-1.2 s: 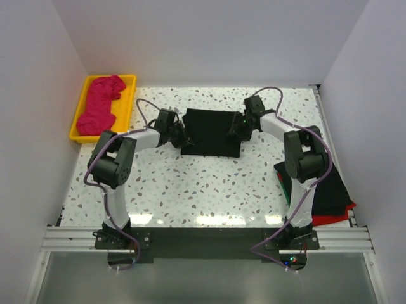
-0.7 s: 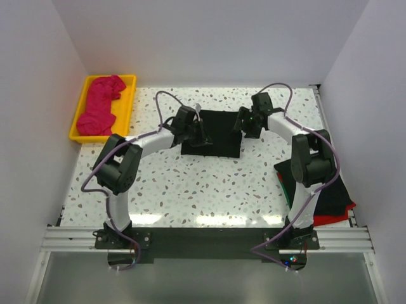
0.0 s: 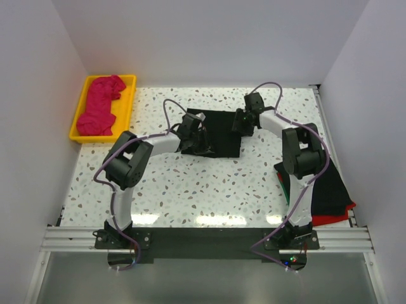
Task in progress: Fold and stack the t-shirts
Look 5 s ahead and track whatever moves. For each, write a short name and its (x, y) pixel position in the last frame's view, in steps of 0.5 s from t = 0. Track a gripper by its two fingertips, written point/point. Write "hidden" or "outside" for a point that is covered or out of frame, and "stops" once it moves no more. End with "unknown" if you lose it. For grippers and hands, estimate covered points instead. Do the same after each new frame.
folded black t-shirt: (212, 133) (214, 133) (220, 133) (235, 132) (255, 133) (279, 141) (297, 150) (304, 153) (310, 156) (310, 172) (311, 182)
robot's left gripper: (214, 151)/(214, 151) (213, 149)/(214, 149) (199, 136)/(199, 136) (177, 146)/(178, 146) (178, 152)/(179, 152) (179, 152)/(180, 152) (180, 152)/(181, 152) (180, 152)/(181, 152) (180, 152)/(181, 152) (183, 154)/(184, 153) (181, 150)/(182, 150)
robot's right gripper: (232, 133)/(239, 135) (235, 134)/(235, 134) (243, 136)/(243, 136) (261, 136)/(261, 136) (279, 135)/(279, 135) (303, 131)/(303, 131) (318, 144)/(318, 144) (323, 140)/(323, 140) (331, 137)/(331, 137) (326, 150)/(342, 173) (289, 156)/(308, 172)

